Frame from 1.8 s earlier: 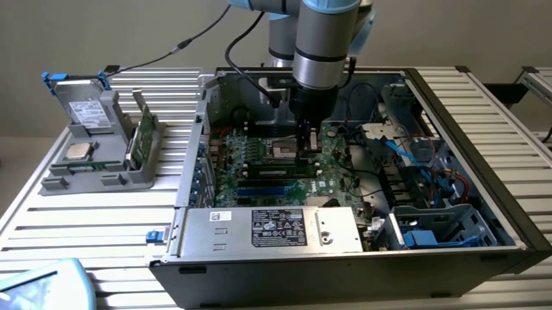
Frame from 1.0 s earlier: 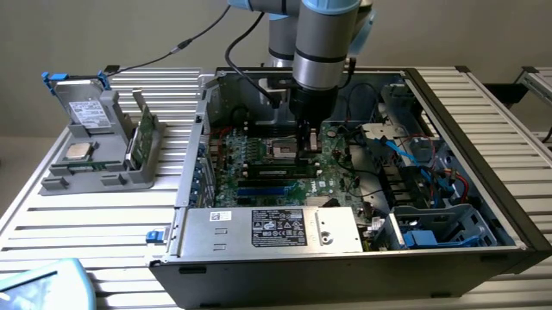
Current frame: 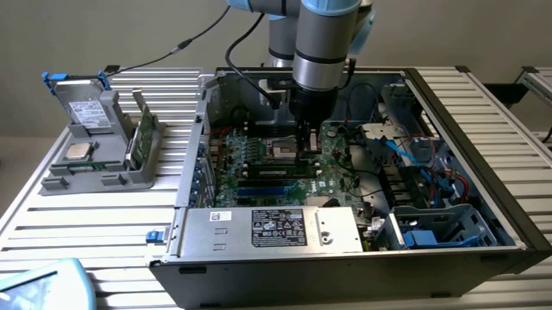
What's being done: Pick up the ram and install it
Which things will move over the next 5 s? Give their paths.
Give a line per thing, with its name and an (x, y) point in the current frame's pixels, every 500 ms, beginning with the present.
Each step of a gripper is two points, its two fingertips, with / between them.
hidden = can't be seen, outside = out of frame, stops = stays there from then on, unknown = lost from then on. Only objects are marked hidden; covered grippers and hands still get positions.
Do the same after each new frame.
gripper: (300, 164)/(300, 164) (300, 165)/(300, 165) (300, 165)/(300, 165) (298, 164)/(298, 164) (295, 163)/(295, 164) (291, 163)/(291, 163) (287, 163)/(287, 163) (282, 163)/(282, 163) (278, 164)/(278, 164) (273, 164)/(273, 164) (268, 164)/(268, 164)

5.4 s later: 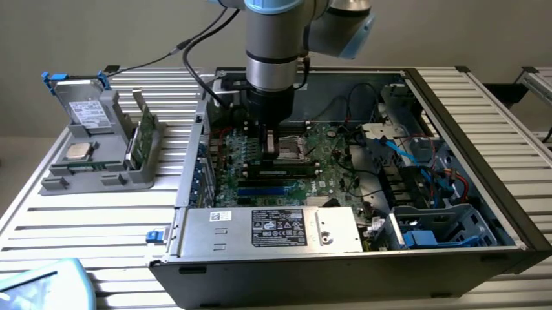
gripper: (266, 165)/(266, 165) (266, 166)/(266, 166) (266, 166)/(266, 166) (267, 164)/(267, 164) (277, 164)/(277, 164) (284, 164)/(284, 164) stops

